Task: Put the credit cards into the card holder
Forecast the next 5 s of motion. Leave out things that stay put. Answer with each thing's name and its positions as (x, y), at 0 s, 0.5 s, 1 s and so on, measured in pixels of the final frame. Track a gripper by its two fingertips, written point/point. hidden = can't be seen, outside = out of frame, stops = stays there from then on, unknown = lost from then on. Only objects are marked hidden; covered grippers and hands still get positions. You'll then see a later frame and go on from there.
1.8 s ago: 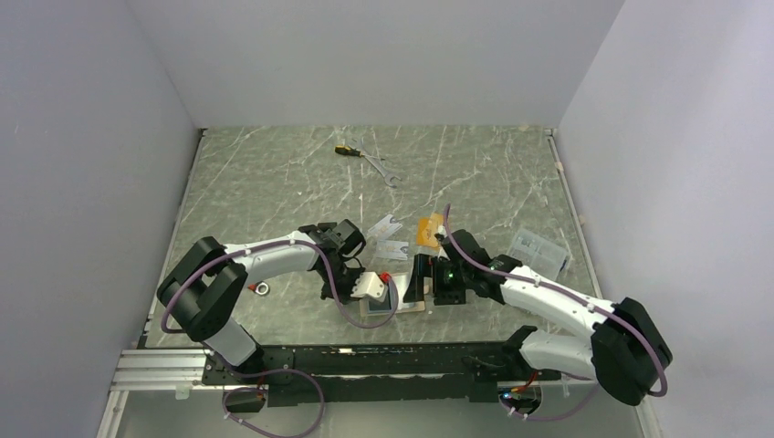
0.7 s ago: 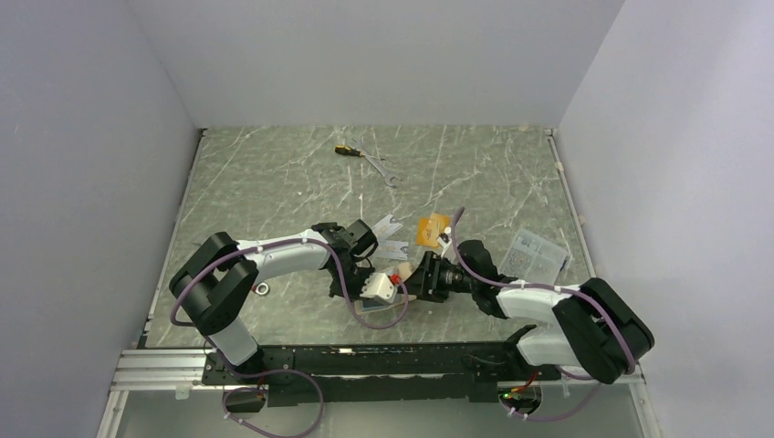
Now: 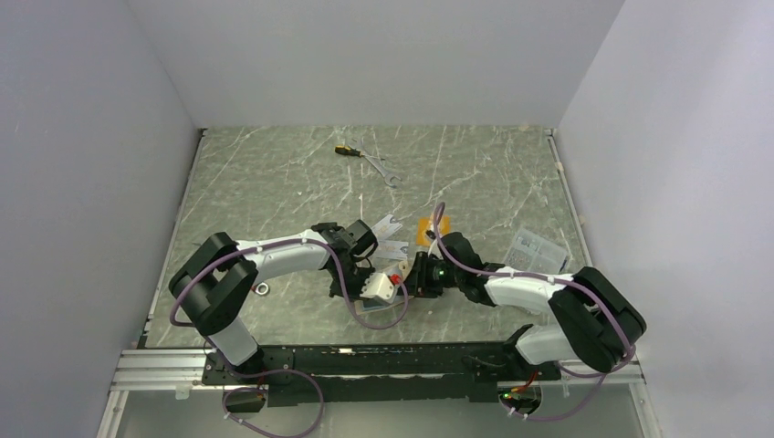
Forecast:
tan card holder: (387, 292) (387, 286) (387, 265) (363, 255) (369, 248) (385, 262) (391, 289) (373, 297) stops
robot's left gripper: (353, 301)/(353, 301) (350, 290)/(350, 290) (342, 234)/(342, 234) (350, 243)/(350, 243) (353, 259)/(353, 259) (336, 239)/(336, 239) (334, 239)/(334, 239) (333, 253)/(333, 253) (328, 250)/(328, 250) (316, 246)/(316, 246) (314, 250)/(314, 250)
robot's right gripper: (397, 291)/(402, 292) (406, 289)/(406, 289) (391, 271)/(391, 270) (375, 255)/(376, 255) (385, 249)/(385, 249) (380, 265)/(381, 264) (411, 289)/(412, 289) (385, 297)/(389, 295) (366, 310)/(381, 299) (349, 314)/(364, 302) (348, 309)/(367, 301)

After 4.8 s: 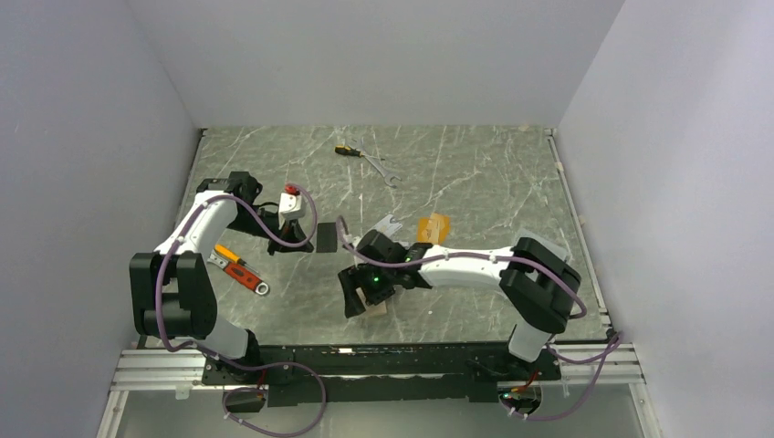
tan card holder: (371, 298) (371, 298) (371, 298) (369, 300) (364, 305) (381, 277) (421, 281) (402, 297) (392, 303) (395, 300) (399, 303)
robot's left gripper: (313, 249)/(313, 249) (351, 271)/(351, 271) (365, 280)/(365, 280) (356, 298)/(356, 298) (353, 303)/(353, 303) (354, 258)/(354, 258) (332, 240)/(332, 240) (315, 240)/(315, 240) (306, 240)/(306, 240) (357, 280)/(357, 281) (364, 309)/(364, 309)
robot's right gripper: (347, 314)/(367, 303) (355, 308)/(368, 304) (367, 301)/(373, 300) (380, 298)/(393, 300) (371, 293)/(382, 297) (377, 289)/(379, 289) (422, 277)/(426, 277) (399, 294)/(408, 289) (370, 297)/(404, 282) (392, 281)/(417, 276) (402, 286)/(411, 285)

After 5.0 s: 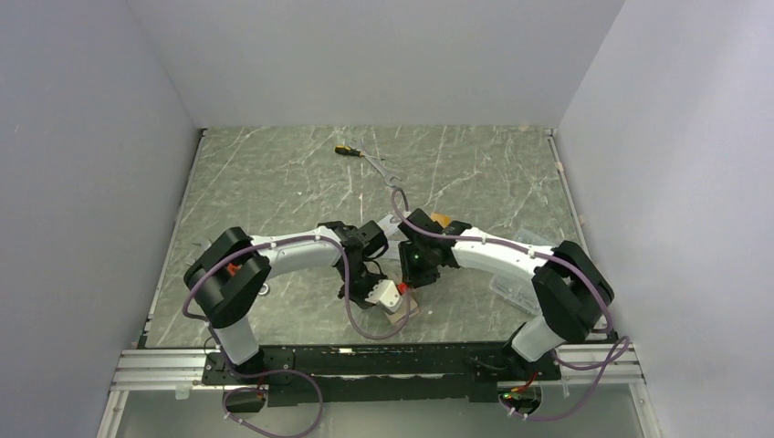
robot's left gripper: (365, 308)/(365, 308) (377, 287)/(377, 287) (381, 264)/(381, 264) (384, 311)/(384, 311) (392, 312)/(387, 318) (393, 315)/(390, 320) (392, 315)/(391, 318) (392, 316)/(391, 317) (389, 314)/(388, 315) (381, 292)/(380, 294) (387, 292)/(386, 294)
robot's right gripper: (404, 286)/(413, 285) (415, 289)/(417, 289) (420, 291)/(422, 291) (419, 290)/(422, 290) (422, 293)/(427, 294) (425, 290)/(428, 291) (425, 290)/(426, 290) (410, 290)/(411, 290) (403, 294)/(404, 294) stops

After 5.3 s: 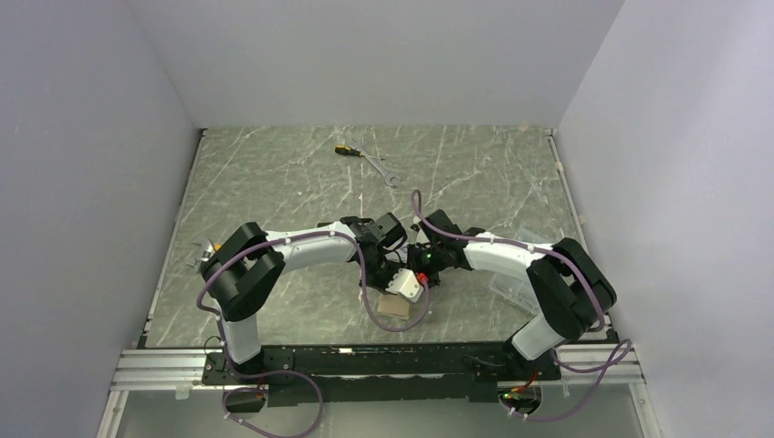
robot's left gripper: (387, 292)/(386, 294) (387, 292)/(386, 294) (387, 292)/(386, 294) (387, 292)/(386, 294) (387, 292)/(386, 294) (386, 293)/(385, 294) (386, 293)/(386, 294) (386, 293)/(385, 293) (386, 292)/(385, 293) (386, 291)/(385, 293) (393, 253)/(378, 285)

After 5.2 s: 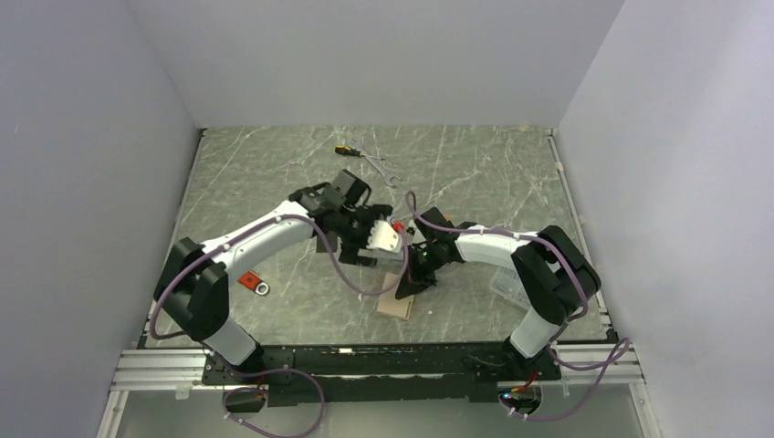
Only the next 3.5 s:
robot's left gripper: (378, 228)/(368, 261) (346, 192)/(346, 229) (323, 179)/(329, 215) (258, 159)/(284, 181) (248, 200)/(278, 209) (247, 190)/(278, 199) (251, 209)/(282, 217) (254, 213)/(285, 222)
robot's right gripper: (399, 298)/(399, 298) (401, 300)/(401, 300) (381, 251)/(388, 253) (448, 157)/(481, 168) (517, 215)/(547, 233) (533, 201)/(561, 224) (524, 219)/(553, 238) (507, 209)/(540, 220)

